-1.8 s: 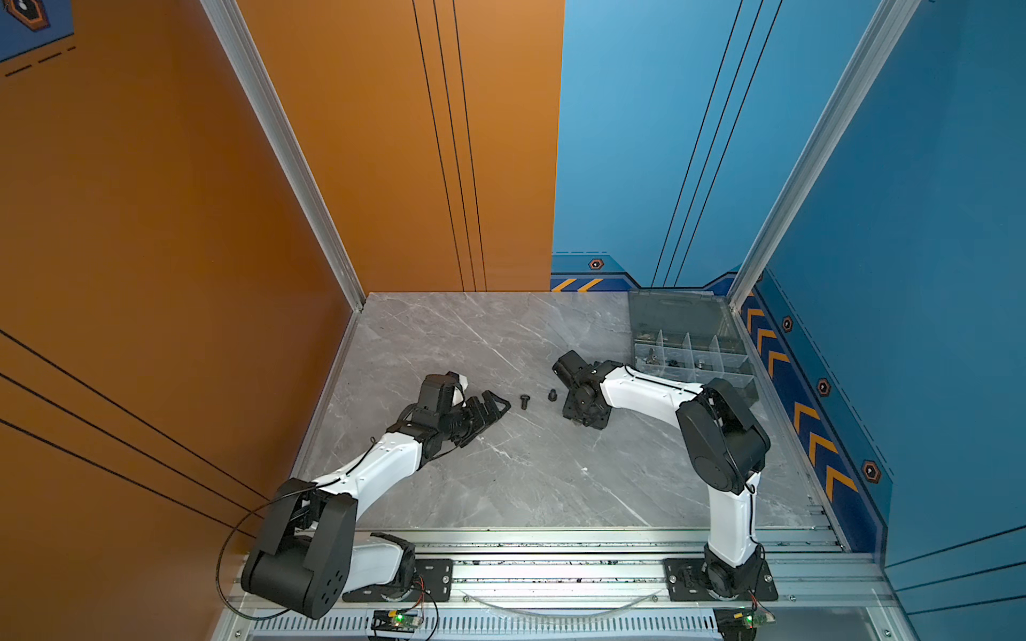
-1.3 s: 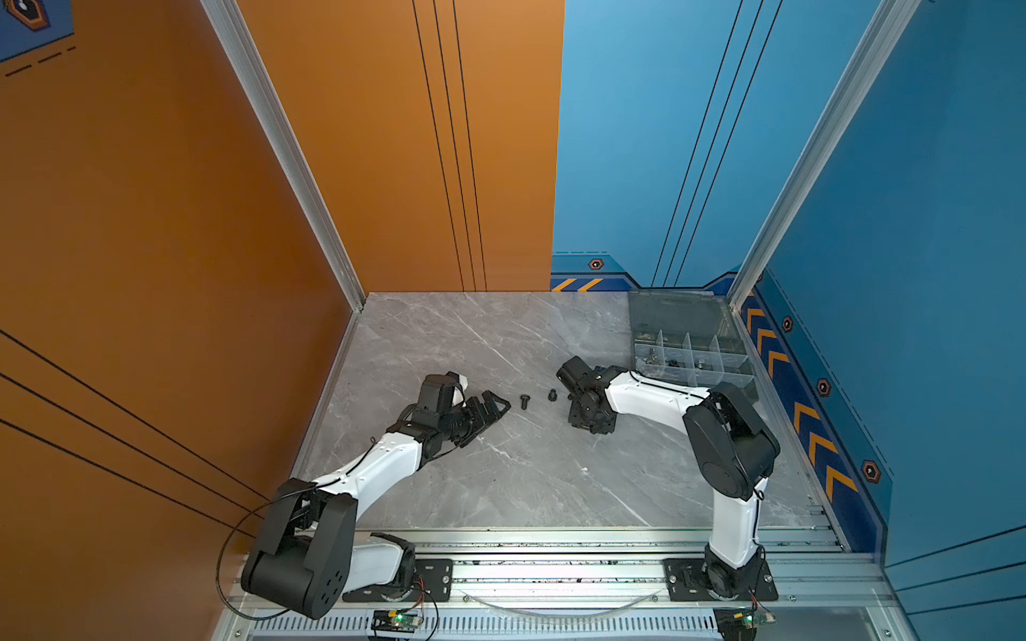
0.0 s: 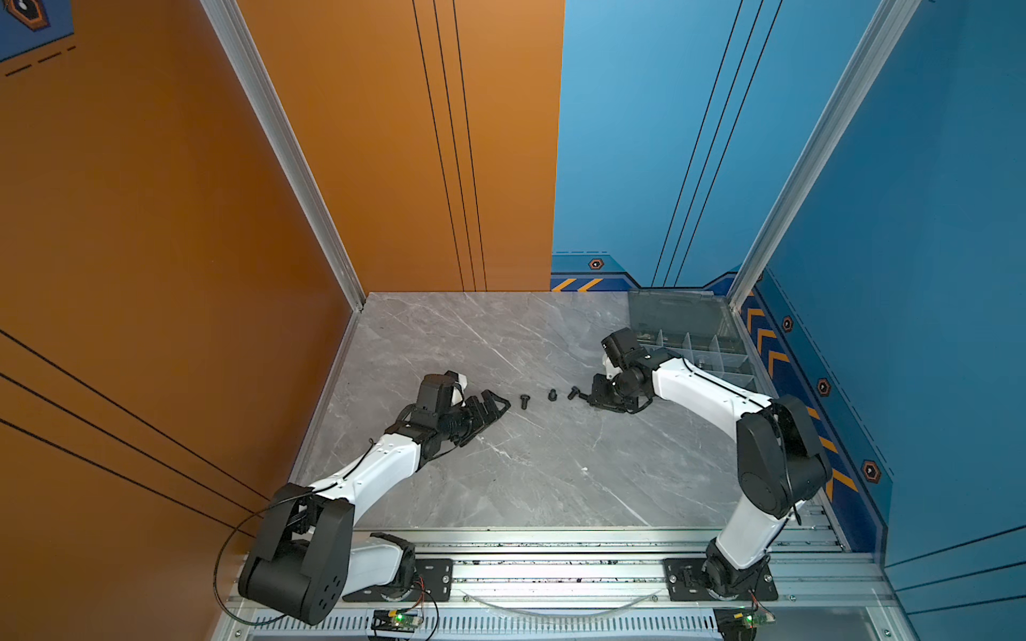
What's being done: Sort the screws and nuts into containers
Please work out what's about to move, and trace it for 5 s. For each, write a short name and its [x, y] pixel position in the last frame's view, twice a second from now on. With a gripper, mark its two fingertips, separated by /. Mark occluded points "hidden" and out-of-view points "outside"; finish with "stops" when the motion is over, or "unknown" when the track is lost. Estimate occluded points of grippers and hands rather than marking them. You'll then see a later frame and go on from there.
robot's right gripper: [592, 404]/[601, 406] [649, 379]/[658, 384] [651, 371]/[659, 375] [648, 376]/[656, 380] [648, 371]/[663, 378] [618, 362]/[636, 365] [565, 391]/[582, 387] [547, 392]/[563, 387] [543, 390]/[555, 386] stops

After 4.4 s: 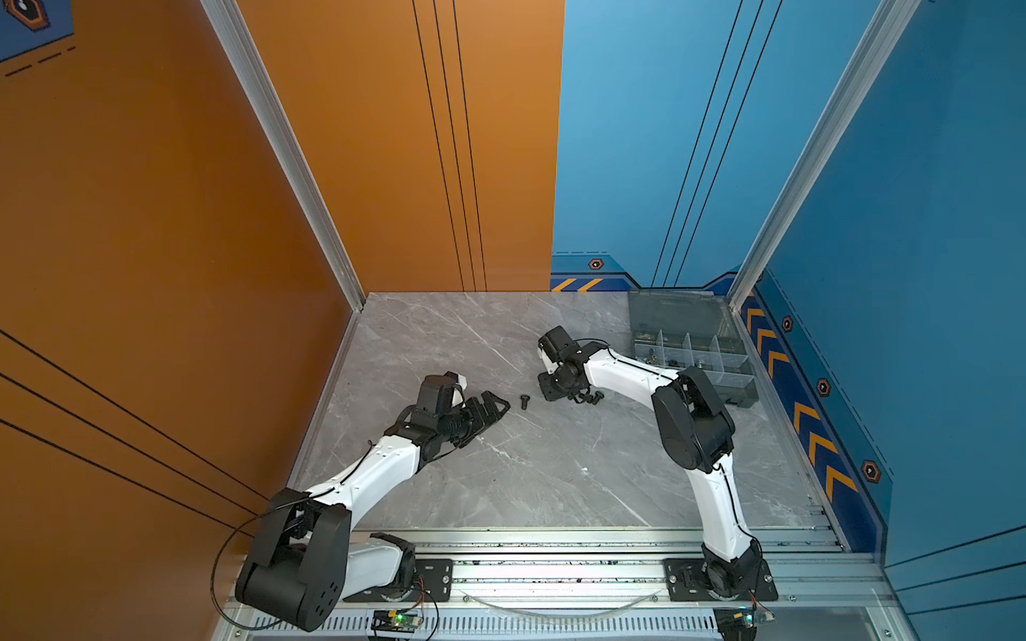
robot's right gripper: [545, 393]/[555, 390] [549, 392]/[552, 391] [573, 373]/[577, 372] [670, 356]/[675, 358] [701, 363]/[704, 365] [706, 373]/[710, 375] [706, 373]/[710, 375] [704, 367]/[717, 374] [655, 340]/[671, 345] [566, 374]/[583, 375] [519, 393]/[537, 395]

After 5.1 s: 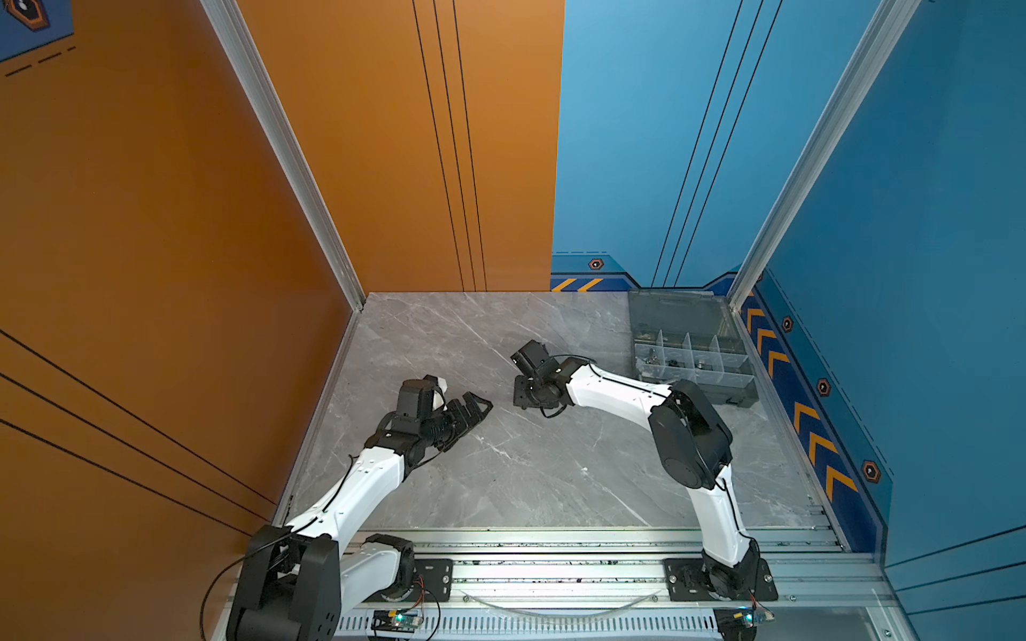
black screw: [524, 401] [524, 401] hidden hidden hidden hidden hidden hidden hidden hidden [704, 386]
robot's right gripper: [516, 396]/[534, 397] [512, 394]/[530, 396] [514, 398]/[529, 399] [519, 398]/[527, 399] [520, 398]/[527, 398] [534, 388]/[541, 388] [634, 348]/[641, 351] [709, 365]/[715, 371] stops

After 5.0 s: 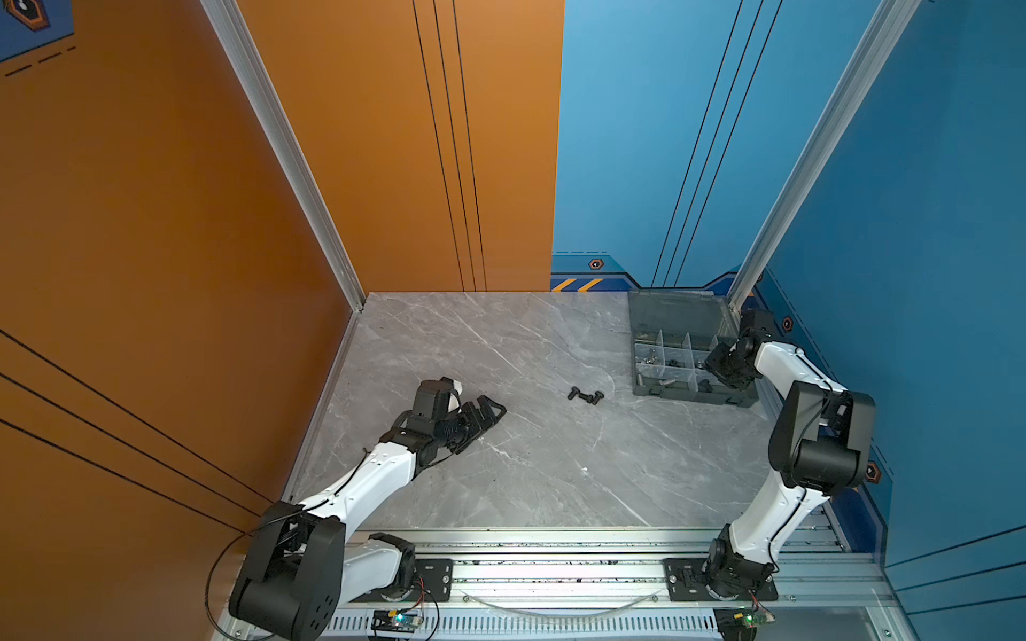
robot's right gripper: [707, 368]/[719, 378] [660, 354]/[674, 358] [600, 372]/[617, 370] [596, 384]/[614, 387] [594, 390]/[611, 395] [593, 392]/[610, 396] [593, 395]/[609, 399] [597, 396]/[604, 397] [602, 388]/[610, 390] [675, 370]/[682, 375] [712, 378]/[717, 384]

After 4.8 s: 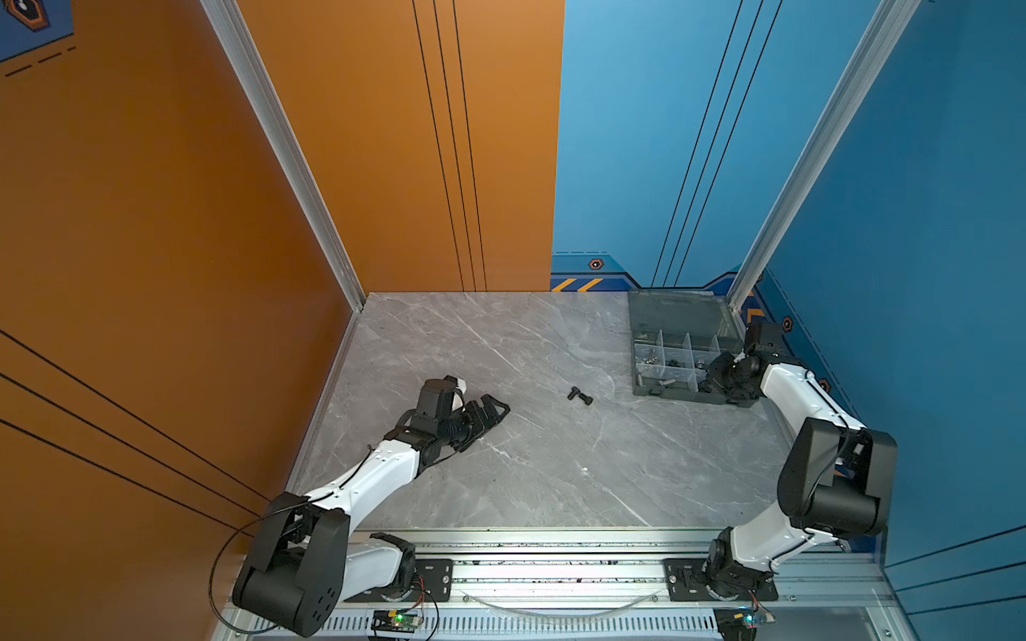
black screw: [585, 397] [585, 397] [585, 397] [585, 397] [585, 397] [585, 397] hidden hidden hidden hidden [611, 380]
robot's right gripper: [708, 377]/[713, 383] [709, 382]/[714, 388] [709, 379]/[717, 389] [705, 366]/[715, 378] [619, 371]/[634, 370] [589, 397]/[603, 387] [581, 403]/[593, 393] [581, 407]/[593, 397] [583, 408]/[592, 400] [585, 404]/[589, 401] [602, 396]/[607, 394]

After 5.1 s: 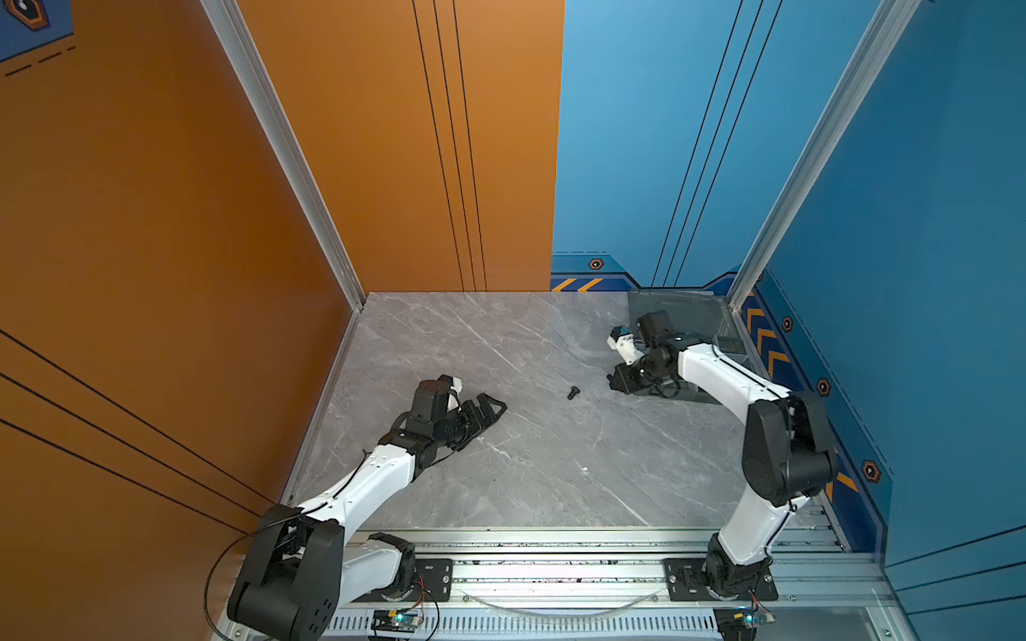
black screw: [611, 380] hidden hidden hidden hidden [707, 388] hidden hidden hidden hidden hidden
robot's right gripper: [613, 386]/[617, 385] [688, 375]/[694, 377] [704, 387]/[710, 390] [705, 384]/[710, 387] [704, 378]/[717, 388] [673, 355]/[689, 362] [619, 376]/[637, 384] [585, 382]/[603, 390] [573, 381]/[591, 389] [567, 385]/[584, 393] [568, 387]/[581, 393]

